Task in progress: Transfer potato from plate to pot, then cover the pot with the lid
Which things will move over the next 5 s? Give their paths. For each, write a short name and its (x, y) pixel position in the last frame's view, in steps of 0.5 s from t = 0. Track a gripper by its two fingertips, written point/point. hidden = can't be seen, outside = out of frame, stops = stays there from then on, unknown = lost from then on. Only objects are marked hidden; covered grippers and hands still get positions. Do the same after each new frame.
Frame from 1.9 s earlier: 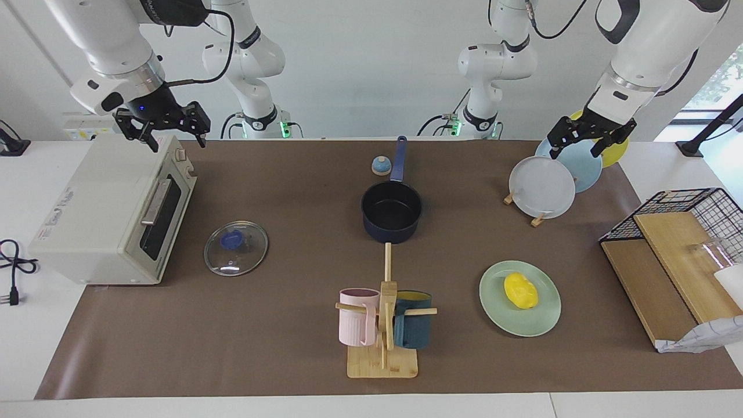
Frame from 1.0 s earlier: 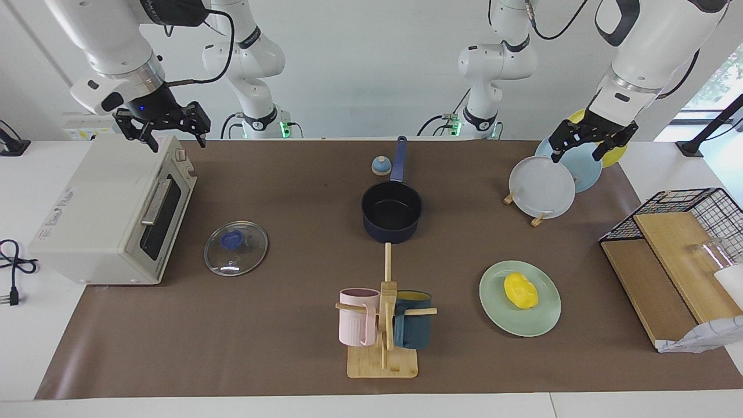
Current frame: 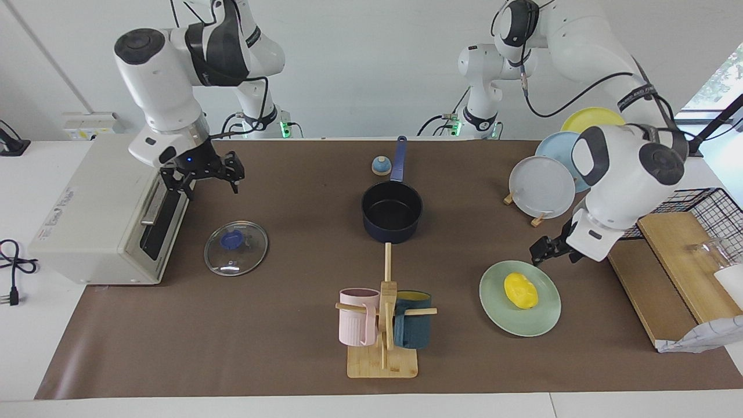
yellow potato: (520, 290) (520, 290) (521, 290) (525, 286) (518, 253) (466, 201) (403, 188) (402, 197) (403, 207) (399, 212) (395, 212)
robot's left gripper: (537, 263)/(571, 259) (515, 299)/(547, 294) (513, 299)/(544, 293) (517, 299)/(538, 295) (527, 268)/(550, 264) (452, 202)/(475, 197) (390, 190)/(412, 188) (391, 202)/(412, 201) (392, 211)/(412, 210) (389, 218)/(409, 218) (383, 217)/(403, 217)
robot's right gripper: (193, 198)/(234, 192) (212, 237)/(248, 230) (213, 242)/(247, 233) (213, 243)/(246, 234) (213, 242)/(246, 233) (213, 243)/(245, 234) (213, 243)/(245, 234) (215, 243)/(245, 235) stops

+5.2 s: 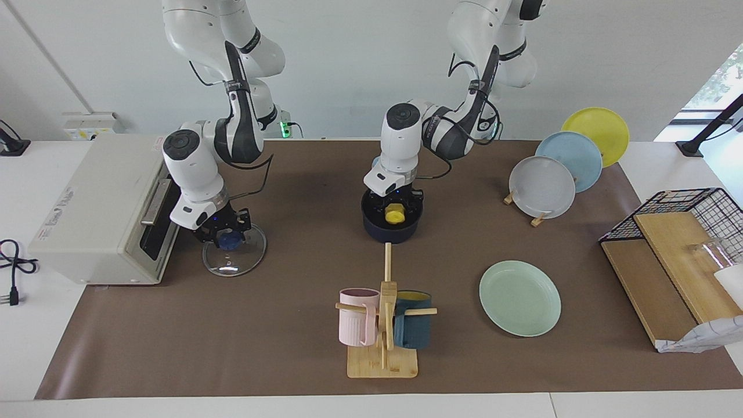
glass lid with blue knob: (233, 247) (239, 244) (266, 232) (331, 206) (375, 197) (390, 197) (393, 199) stops
robot's left gripper: (383, 217)/(404, 217) (383, 214)/(414, 215) (435, 209)/(471, 207) (520, 186)/(559, 184) (550, 172)/(589, 170) (560, 150)/(601, 148) (551, 151)/(591, 149) stops
robot's right gripper: (219, 246)/(242, 239) (224, 241)/(246, 234) (247, 231)/(270, 224) (321, 198)/(345, 194) (370, 185)/(393, 182) (380, 190)/(402, 187) (383, 192)/(404, 190) (382, 195)/(404, 193) stops

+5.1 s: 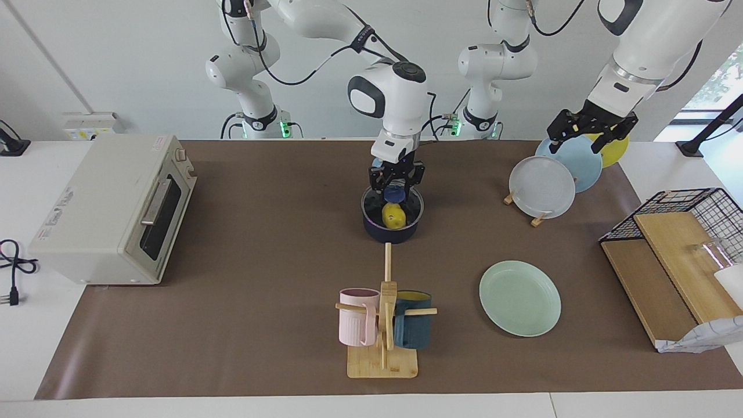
robot's right gripper: (382, 200)/(404, 196) (372, 204)/(403, 200) (343, 199)/(379, 196) (245, 167)/(287, 165) (183, 147)/(226, 145) (167, 144)/(210, 141) (165, 146)/(208, 144) (163, 146)/(205, 144) stops

